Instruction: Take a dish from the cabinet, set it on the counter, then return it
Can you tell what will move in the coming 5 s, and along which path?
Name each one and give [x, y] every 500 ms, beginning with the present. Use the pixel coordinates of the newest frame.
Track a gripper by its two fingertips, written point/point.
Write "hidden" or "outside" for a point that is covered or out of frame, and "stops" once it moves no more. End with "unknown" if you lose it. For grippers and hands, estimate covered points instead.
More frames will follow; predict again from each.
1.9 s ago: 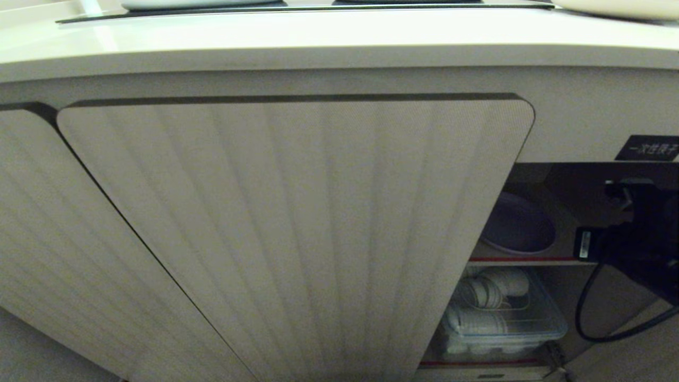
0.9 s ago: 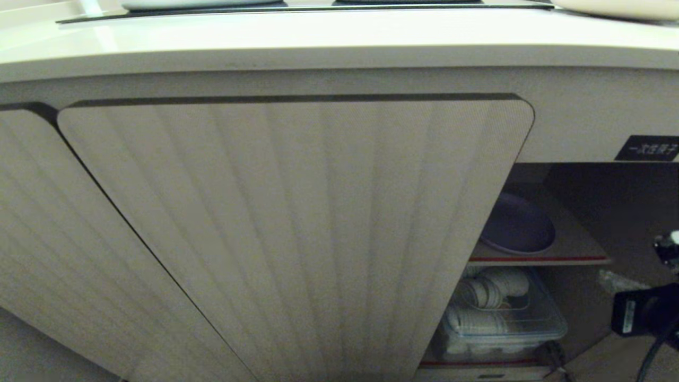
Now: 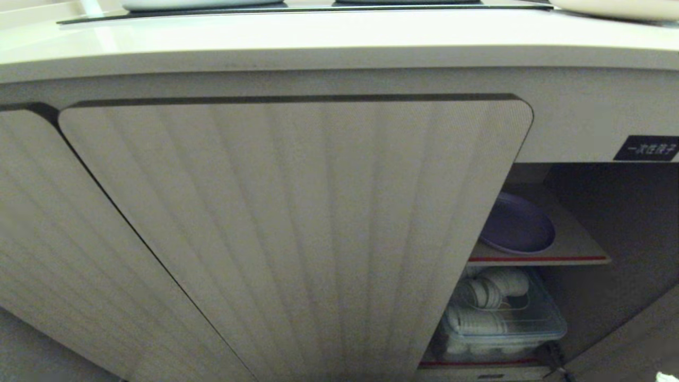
fluted beige cabinet door: [643, 352] [643, 352] [643, 352] [643, 352] [643, 352] [643, 352] [642, 351] [636, 340] [627, 304] [621, 268] [620, 264]

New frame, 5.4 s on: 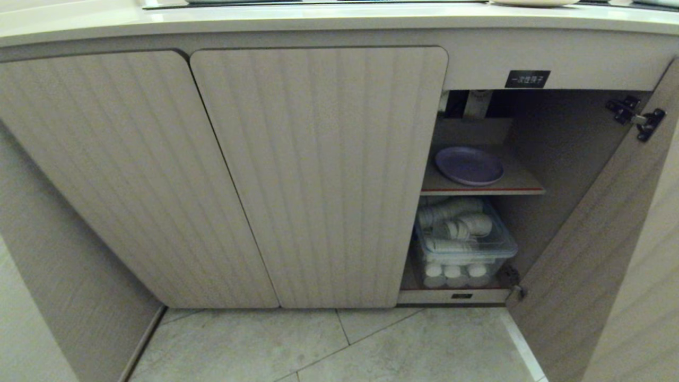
fluted beige cabinet door: [619, 262] [618, 261] [607, 251] [594, 241] stops

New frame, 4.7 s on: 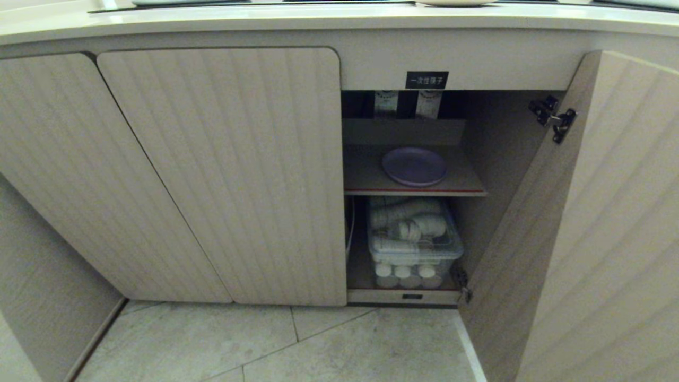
robot's right gripper: outside [627, 256]/[627, 254] outside outside outside outside outside outside outside outside outside

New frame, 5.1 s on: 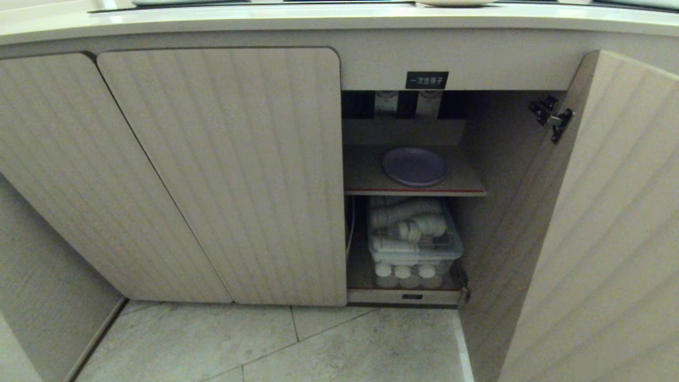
fluted beige cabinet door: [589, 241] [588, 241] [587, 242] [585, 242] [584, 243] [582, 243] [578, 243] [575, 243] [571, 241] [565, 238] [542, 231]
robot's right gripper: outside outside outside outside outside [656, 288]/[658, 286] [635, 260]/[637, 260] [623, 242]/[625, 241] [613, 233]/[615, 232] [595, 221]/[597, 220] [568, 202]/[570, 202]

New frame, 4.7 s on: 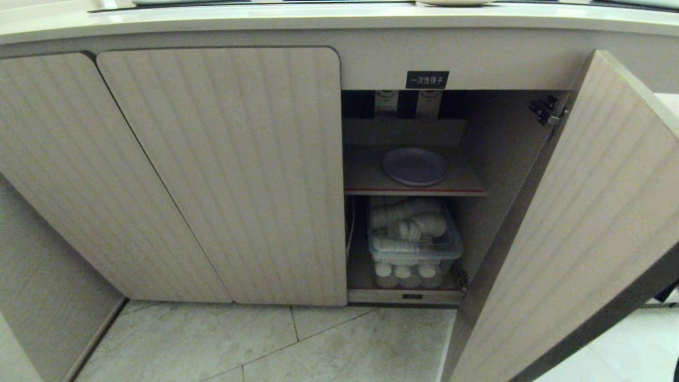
fluted beige cabinet door: [562, 237] [531, 228] [501, 219] [485, 211] [472, 203] [461, 195] [456, 183] [453, 173] [453, 170] stops
robot's right gripper: [587, 214]/[589, 213] [557, 197]/[559, 197] [535, 192]/[537, 192] [521, 184]/[523, 184] [503, 175]/[504, 175] [490, 172]/[492, 172] [477, 164]/[479, 164] [472, 158]/[473, 158] [473, 160]/[474, 160] [479, 165]/[480, 165] [502, 189]/[503, 189]

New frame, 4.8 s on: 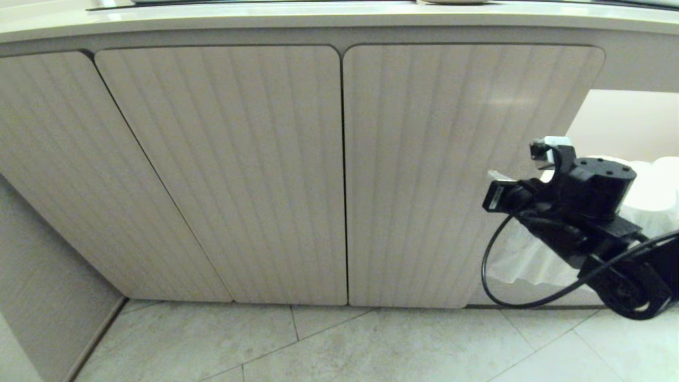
robot's right gripper: [489, 177]/[491, 177] [526, 213]/[528, 213] [569, 250]/[571, 250] [617, 315]/[620, 314] [673, 373]/[676, 373] outside outside outside stops

